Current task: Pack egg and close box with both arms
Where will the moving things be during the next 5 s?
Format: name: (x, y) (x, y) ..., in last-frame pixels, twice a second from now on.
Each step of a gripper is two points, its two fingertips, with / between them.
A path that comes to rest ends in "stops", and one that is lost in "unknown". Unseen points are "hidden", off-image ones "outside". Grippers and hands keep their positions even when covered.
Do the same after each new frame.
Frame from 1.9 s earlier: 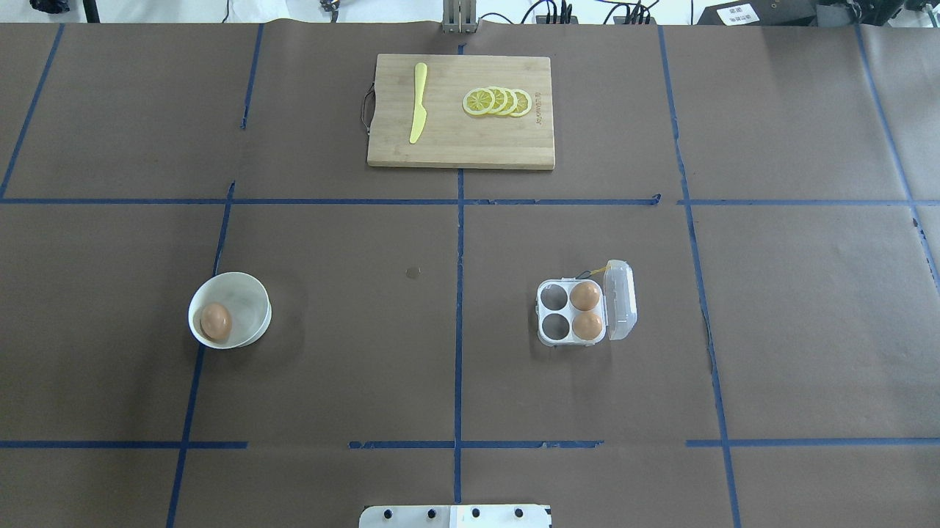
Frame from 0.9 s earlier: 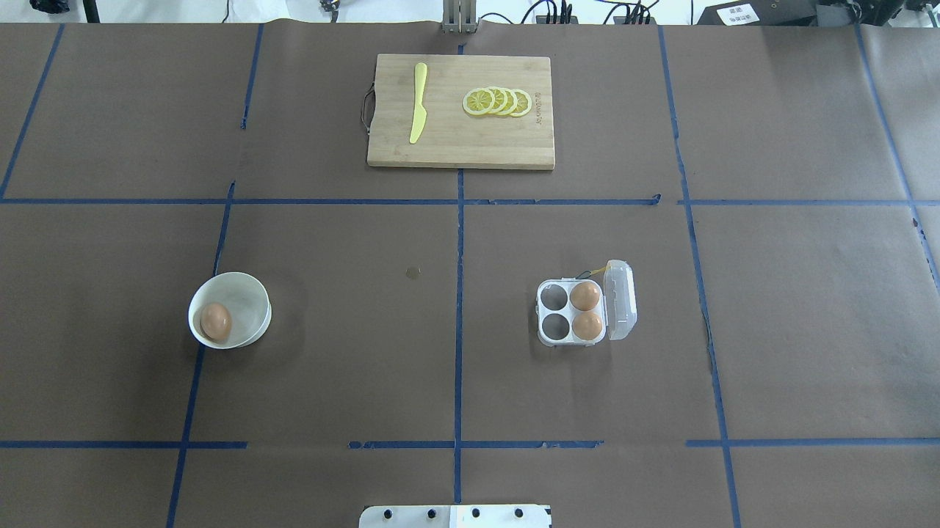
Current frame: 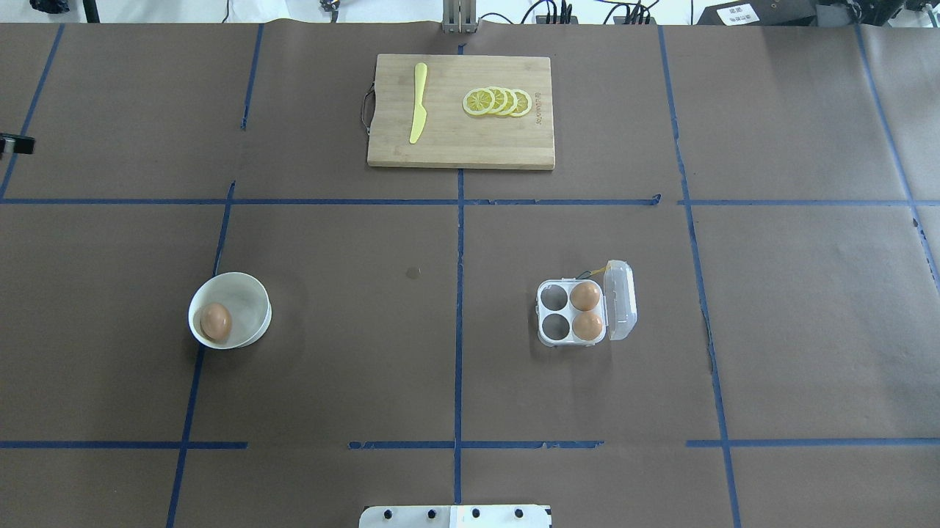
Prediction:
brown egg: (216, 321) (216, 321) (216, 321) (216, 321) (217, 323) (222, 329) (222, 330) hidden (233, 333) (235, 333) (237, 320)
robot's left gripper: (2, 122)/(42, 147) (130, 210)/(178, 212) (178, 282)/(220, 277) (202, 299)/(244, 294) (210, 308)/(251, 303) (204, 316)/(247, 311) (209, 327)/(252, 324) (219, 330)/(261, 328) (220, 329)/(263, 328) (224, 328)/(263, 328) (229, 321)/(257, 321)

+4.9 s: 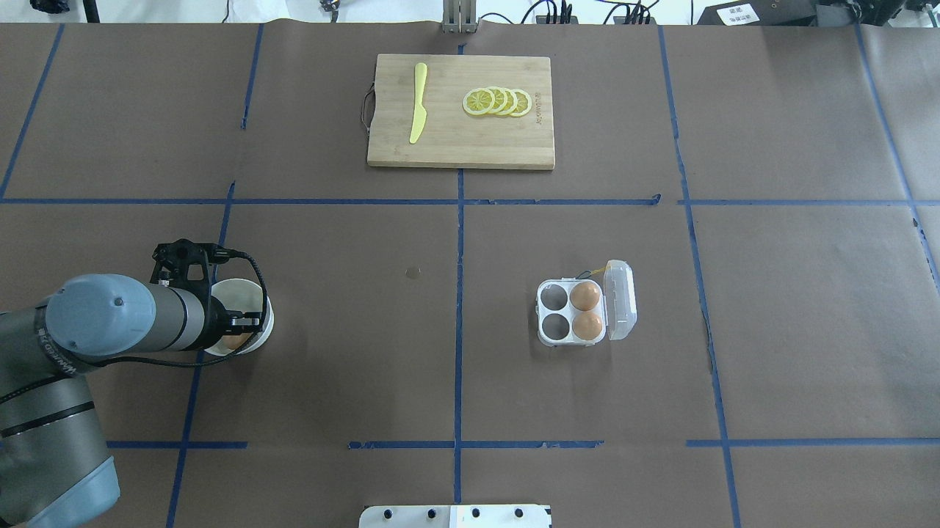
brown egg: (233, 331) (251, 278) (269, 225) (370, 195) (455, 228) (505, 256) (554, 284) (570, 301) (571, 308) hidden hidden
robot's left gripper: (231, 324)/(259, 325) (215, 278)/(244, 282) (265, 217)/(293, 225) (373, 181)/(396, 197) (452, 216)/(473, 236) (525, 246)/(545, 270) (566, 273)/(584, 297) (569, 290)/(587, 314) (569, 296)/(588, 320) (561, 289)/(593, 330) (556, 260)/(591, 308)

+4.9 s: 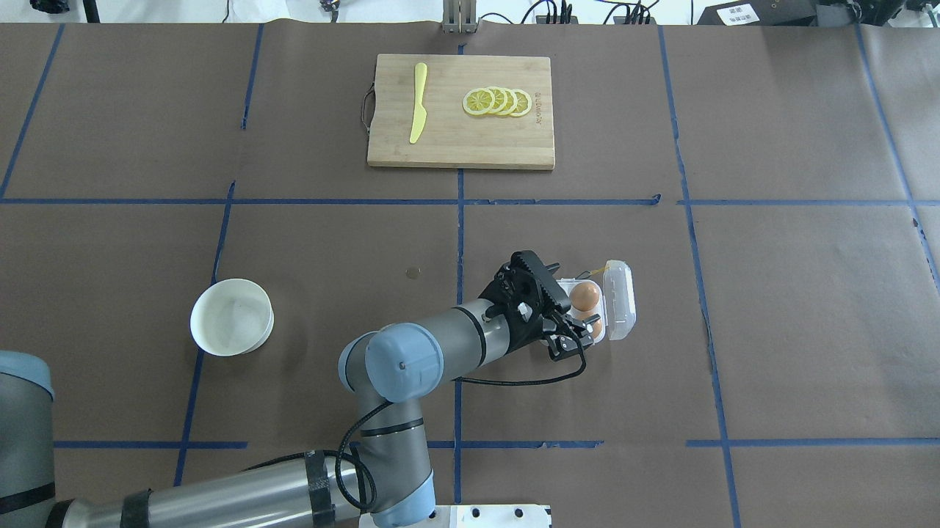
robot's left gripper: (559, 270)/(595, 318) (517, 226)/(551, 272) (348, 170)/(386, 209) (141, 77)/(188, 119) outside outside outside stops
robot's right gripper: outside outside outside outside outside (893, 207)/(921, 209) (807, 245)/(813, 247) (716, 305)/(721, 307) (620, 312)/(623, 313) (585, 298)/(588, 299) (638, 276)/(642, 277)

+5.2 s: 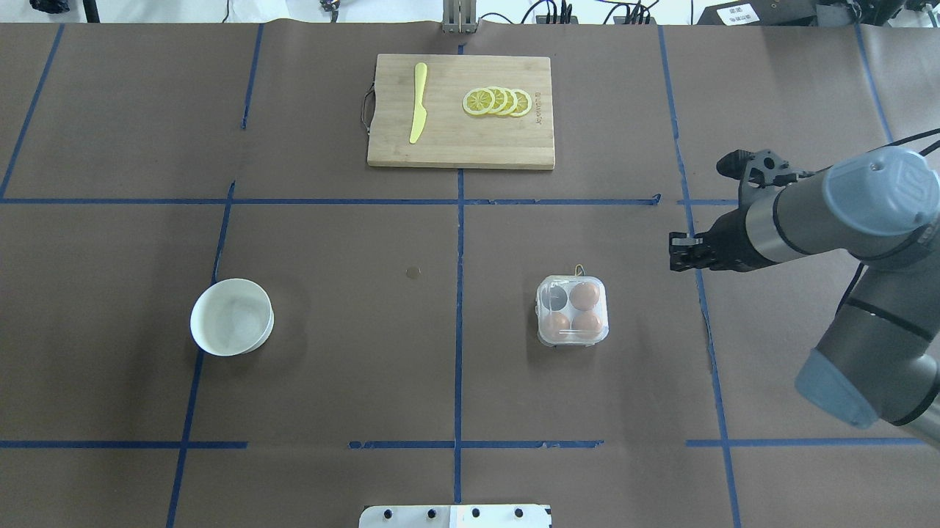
robot's right gripper: (674, 265)/(678, 265) (841, 231)/(849, 230) outside outside outside stops

